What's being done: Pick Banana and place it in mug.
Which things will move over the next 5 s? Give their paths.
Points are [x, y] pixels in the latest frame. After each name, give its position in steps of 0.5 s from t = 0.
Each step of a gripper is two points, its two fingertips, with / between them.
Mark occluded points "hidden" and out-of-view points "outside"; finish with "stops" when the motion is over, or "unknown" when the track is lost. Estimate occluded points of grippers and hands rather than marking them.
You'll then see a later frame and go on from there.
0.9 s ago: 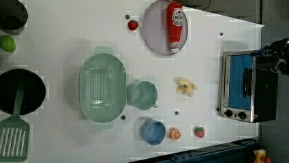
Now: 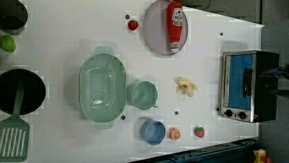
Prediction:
peeled yellow toy banana: [186, 86] [186, 86] [186, 86] [186, 87] [189, 85] [193, 83] [216, 81] [251, 75] [227, 84] [193, 89] [164, 89]
black robot gripper: [261, 74]/[270, 92] [220, 85]/[225, 93] [188, 88]/[191, 90] [180, 91]/[183, 92] [181, 91]/[184, 92] [186, 89]/[189, 90] [208, 89]/[210, 90] [239, 85]/[242, 88] [215, 94]/[217, 97] [182, 99]/[185, 101] [155, 96]/[158, 98]

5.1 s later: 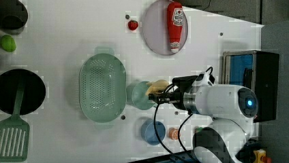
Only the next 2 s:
peeled yellow toy banana: [158, 89] [147, 92] [143, 95] stops
black robot gripper: [149, 96]/[151, 98] [142, 100]/[145, 101] [156, 94]/[160, 96] [211, 84]/[219, 90] [251, 79]/[262, 91]

